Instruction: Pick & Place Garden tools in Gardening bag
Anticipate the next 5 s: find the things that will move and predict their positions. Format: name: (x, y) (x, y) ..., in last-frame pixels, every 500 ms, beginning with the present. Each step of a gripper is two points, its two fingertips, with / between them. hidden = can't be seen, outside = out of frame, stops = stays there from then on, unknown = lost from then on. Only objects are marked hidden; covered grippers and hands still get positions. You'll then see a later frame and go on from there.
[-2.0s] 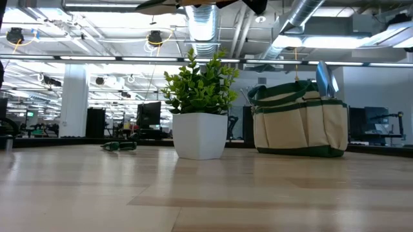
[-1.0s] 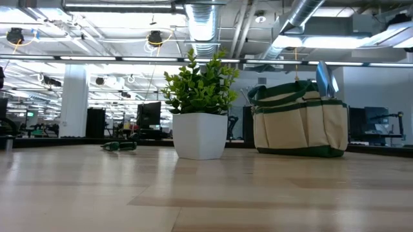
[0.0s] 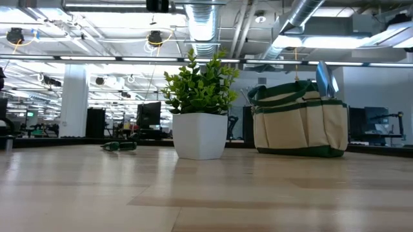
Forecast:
wooden-handled trowel: hidden hidden hidden hidden hidden hidden hidden hidden (241, 32) (245, 57) (242, 55)
robot's left gripper: outside outside outside outside outside outside outside outside (221, 18)/(221, 18) (226, 45)/(226, 45) (224, 38)/(224, 38)

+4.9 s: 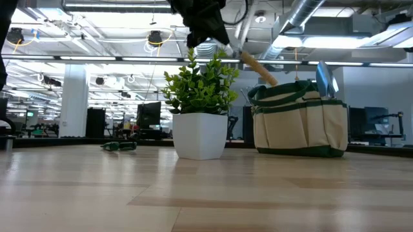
wooden-handled trowel: (245, 56) (232, 52) (228, 30) (230, 12) (235, 3) (234, 4) (235, 7) (234, 8) (235, 6) stops
robot's left gripper: (226, 43)/(226, 43) (214, 39)/(214, 39) (204, 9)/(204, 9) outside outside outside outside outside outside outside outside
robot's right gripper: outside (329, 21)/(329, 21) (275, 3)/(275, 3) outside outside outside outside outside outside stops

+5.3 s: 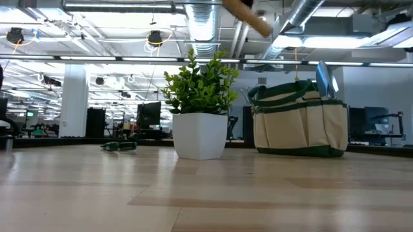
wooden-handled trowel: (237, 7) (247, 15) (256, 37) (262, 61) (262, 71) (267, 82) (269, 90) (272, 98) (273, 101) stops
robot's right gripper: outside outside (245, 18)/(245, 18) (252, 42)/(252, 42) (252, 59)/(252, 59) (260, 73)/(260, 73) (267, 94)/(267, 94) (267, 94)/(267, 94) (275, 86)/(279, 85) (269, 49)/(273, 51) outside

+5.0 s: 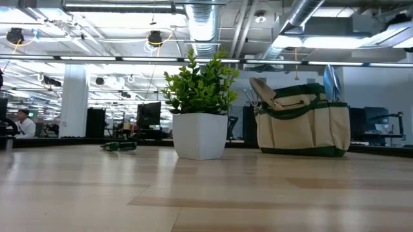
robot's left gripper: outside outside outside outside outside outside outside (125, 48)/(125, 48) (125, 95)/(125, 95) (121, 124)/(119, 124) (115, 140)/(107, 142)

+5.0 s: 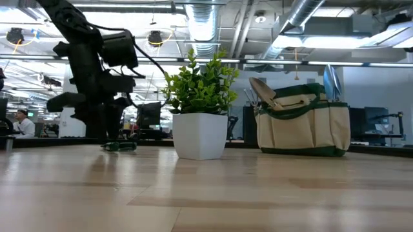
green pruning shears: (119, 146) (107, 146) (96, 146) (99, 124) (138, 55) (172, 18) (197, 8) (215, 5) stops
robot's left gripper: (115, 140)/(107, 142) (115, 150)/(106, 152) (113, 148)/(112, 148) (120, 125)/(120, 125) (156, 48)/(156, 48) outside outside outside stops
robot's right gripper: outside outside outside outside outside outside outside outside outside outside outside/(217, 1)

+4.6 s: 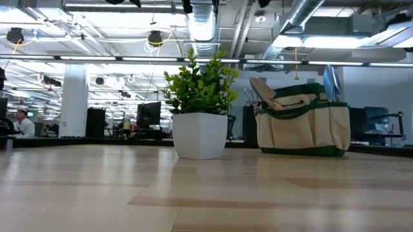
green pruning shears: (215, 5) (216, 5) (219, 5) (222, 5) (226, 5) (240, 17) (259, 38) (279, 59) (286, 71) (288, 69) (288, 74)
robot's right gripper: outside outside outside outside outside outside (256, 23)/(258, 25) (270, 63)/(271, 64) (281, 86)/(283, 86) (281, 71)/(282, 72) (280, 83)/(281, 83)

